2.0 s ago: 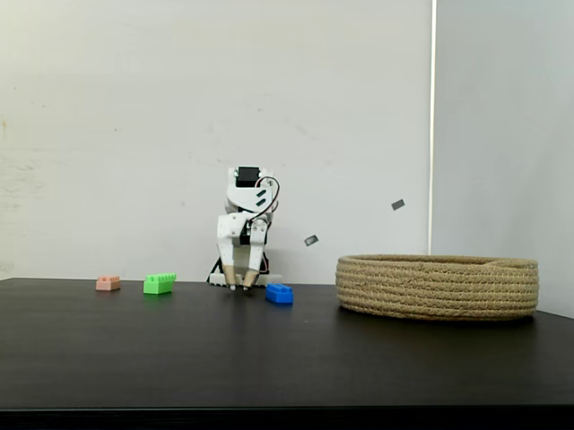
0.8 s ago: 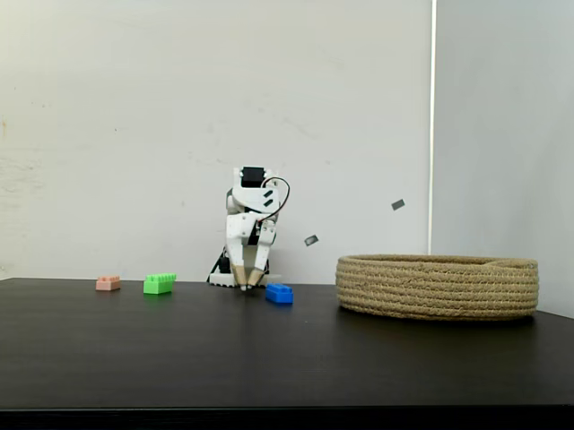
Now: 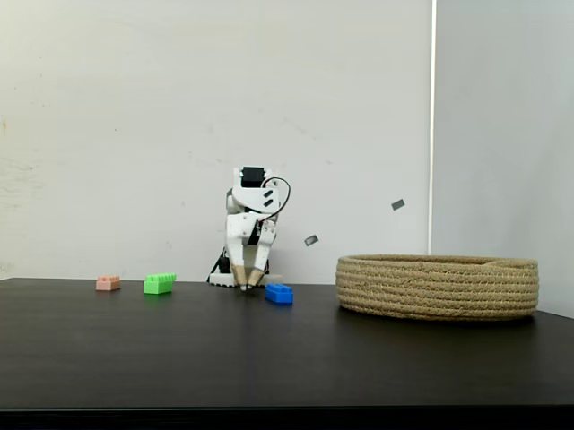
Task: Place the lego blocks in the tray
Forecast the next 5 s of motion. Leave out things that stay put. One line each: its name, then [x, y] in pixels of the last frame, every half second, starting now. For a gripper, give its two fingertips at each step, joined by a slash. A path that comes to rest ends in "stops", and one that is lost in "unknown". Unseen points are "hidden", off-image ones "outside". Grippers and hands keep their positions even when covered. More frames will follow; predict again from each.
green lego block: [160, 283] [160, 283] [160, 283] [160, 283] [163, 274] [170, 258] [176, 242] [258, 241] [360, 242] hidden hidden
gripper: [247, 293]/[247, 293] [243, 271]/[258, 270] [193, 233]/[224, 234] [148, 257]/[179, 261] [141, 273]/[181, 279] [141, 294]/[162, 297] [159, 272]/[171, 273] [266, 188]/[279, 188] [380, 216]/[392, 216] [376, 221]/[435, 215] [284, 235]/[341, 235]

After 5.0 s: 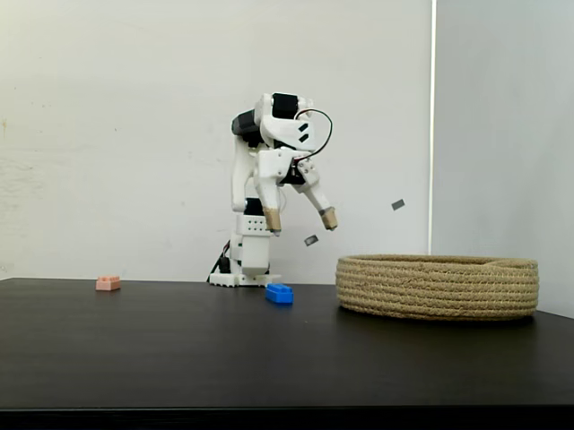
blue lego block: [279, 294] [279, 294] [279, 294] [278, 294] [288, 233] [352, 197] hidden hidden hidden hidden hidden
gripper: [284, 235]/[341, 235] [253, 268]/[309, 270] [250, 295]/[299, 296] [267, 305]/[286, 304] [271, 245]/[285, 245] [349, 180]/[363, 178] [399, 226]/[425, 219] [330, 211]/[383, 203] [145, 213]/[192, 217] [82, 256]/[117, 265] [81, 283]/[121, 296]

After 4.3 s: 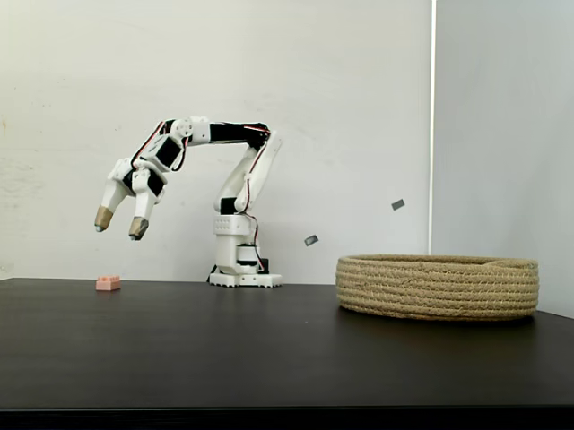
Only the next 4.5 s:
pink lego block: [108, 283] [100, 283] [93, 282] [83, 283] [126, 246] [292, 176] hidden hidden hidden hidden
gripper: [94, 225]/[128, 232] [82, 282]/[122, 294] [76, 290]/[112, 302] [72, 300]/[84, 304] [115, 258]/[128, 260] [278, 174]/[292, 173] [379, 227]/[391, 224] [353, 229]/[396, 223] [236, 264]/[237, 264] [233, 287]/[233, 287]

